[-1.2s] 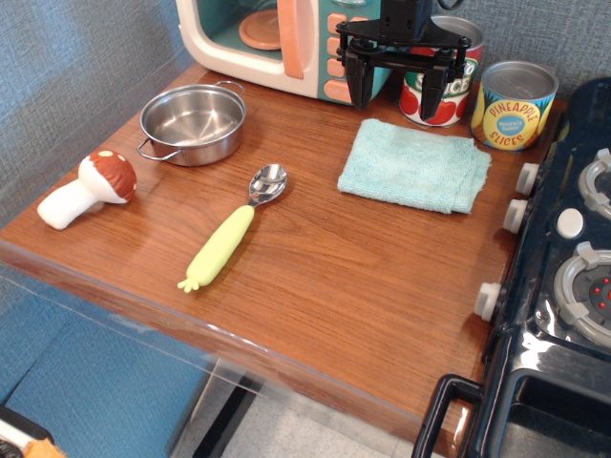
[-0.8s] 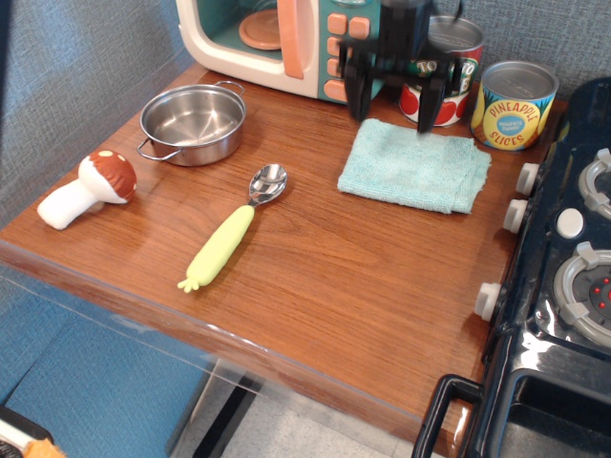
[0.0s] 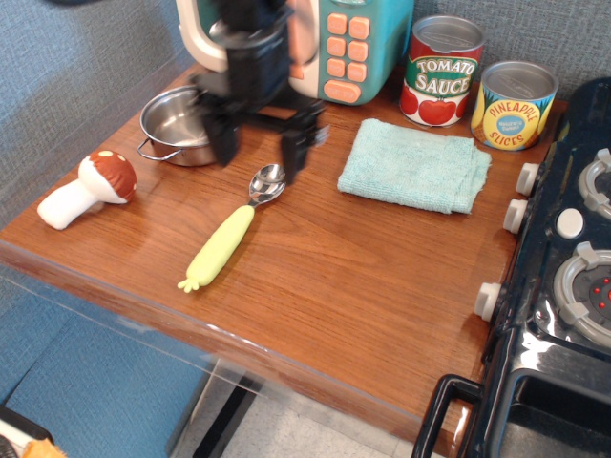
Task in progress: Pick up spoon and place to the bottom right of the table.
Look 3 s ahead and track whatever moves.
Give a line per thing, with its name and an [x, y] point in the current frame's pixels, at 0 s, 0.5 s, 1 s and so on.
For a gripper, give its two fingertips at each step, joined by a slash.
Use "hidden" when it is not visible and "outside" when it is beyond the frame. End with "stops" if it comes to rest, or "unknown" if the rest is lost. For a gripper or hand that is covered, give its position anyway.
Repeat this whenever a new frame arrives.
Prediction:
spoon with yellow-green handle: [233, 229] [233, 229] [235, 216] [248, 211] [299, 248] [350, 285] [381, 307]
black robot gripper: [224, 165]/[290, 184] [184, 232]/[245, 255] [192, 235]/[240, 253] [214, 237]/[250, 250] [262, 271]/[305, 287] [310, 305]/[360, 324] [339, 325]/[393, 346]

